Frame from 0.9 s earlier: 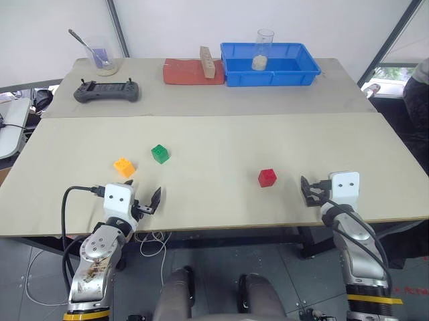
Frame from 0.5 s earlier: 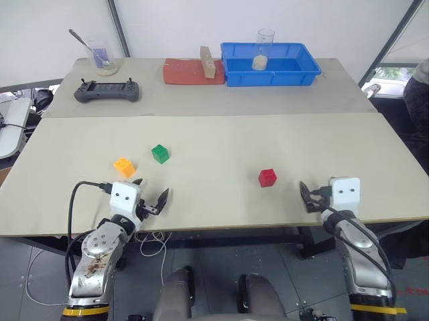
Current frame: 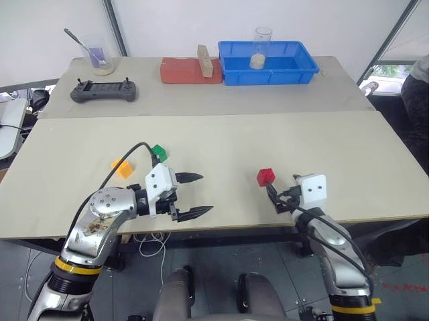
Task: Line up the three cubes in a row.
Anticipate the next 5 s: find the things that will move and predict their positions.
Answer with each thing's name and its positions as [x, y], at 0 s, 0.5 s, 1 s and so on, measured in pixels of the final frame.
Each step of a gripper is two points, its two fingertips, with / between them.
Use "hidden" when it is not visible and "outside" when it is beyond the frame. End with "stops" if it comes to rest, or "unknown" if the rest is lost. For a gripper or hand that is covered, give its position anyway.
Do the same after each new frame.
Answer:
red cube: [266, 177] [267, 175] [266, 173] [242, 180] [237, 195] [240, 195] stops
green cube: [160, 154] [160, 154] [160, 154] [157, 154] [160, 154] [163, 153] [166, 152] [166, 152] [168, 152] [176, 156] [185, 167]
yellow cube: [123, 168] [124, 168] [124, 168] [121, 169] [123, 168] [127, 166] stops
left gripper: [204, 177]/[214, 207] [206, 175]/[215, 206] [206, 176]/[216, 207] [195, 187]/[204, 219] [188, 203]/[198, 237] [167, 182]/[186, 202] [145, 161]/[173, 168] [154, 153]/[181, 158] [158, 145]/[183, 149] [171, 147]/[190, 153] [186, 156]/[199, 167]
right gripper: [266, 183]/[294, 175] [252, 176]/[276, 171] [257, 173]/[273, 171] [235, 188]/[244, 173] [235, 203]/[235, 187] [232, 198]/[235, 174] [228, 193]/[235, 162] [230, 188]/[240, 158] [233, 185]/[244, 156] [238, 185]/[249, 156] [245, 187]/[255, 158]

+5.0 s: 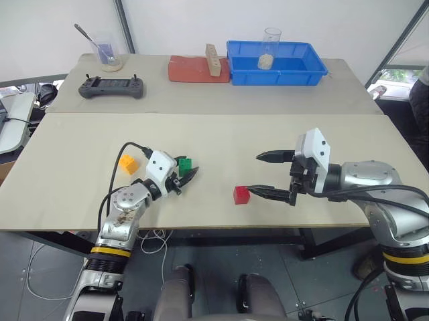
green cube: [185, 167] [206, 187] [210, 193] stops
yellow cube: [128, 165] [128, 165] [128, 165] [128, 165] [128, 165] [128, 165] [128, 165] [129, 164] [132, 163] [145, 169] [180, 193]
left gripper: [186, 156]/[199, 167] [212, 177]/[219, 191] [213, 182]/[224, 195] [212, 183]/[223, 194] [204, 186]/[223, 205] [151, 176]/[177, 189] [117, 166]/[146, 173] [114, 161]/[140, 167] [122, 159]/[140, 165] [138, 163]/[150, 171] [175, 184]/[183, 198]
right gripper: [245, 187]/[255, 158] [247, 189]/[256, 160] [253, 191]/[264, 162] [254, 193]/[266, 163] [254, 192]/[265, 163] [249, 186]/[260, 155] [241, 181]/[251, 149] [235, 171]/[246, 137] [229, 152]/[242, 114] [226, 149]/[240, 109] [236, 178]/[247, 141]

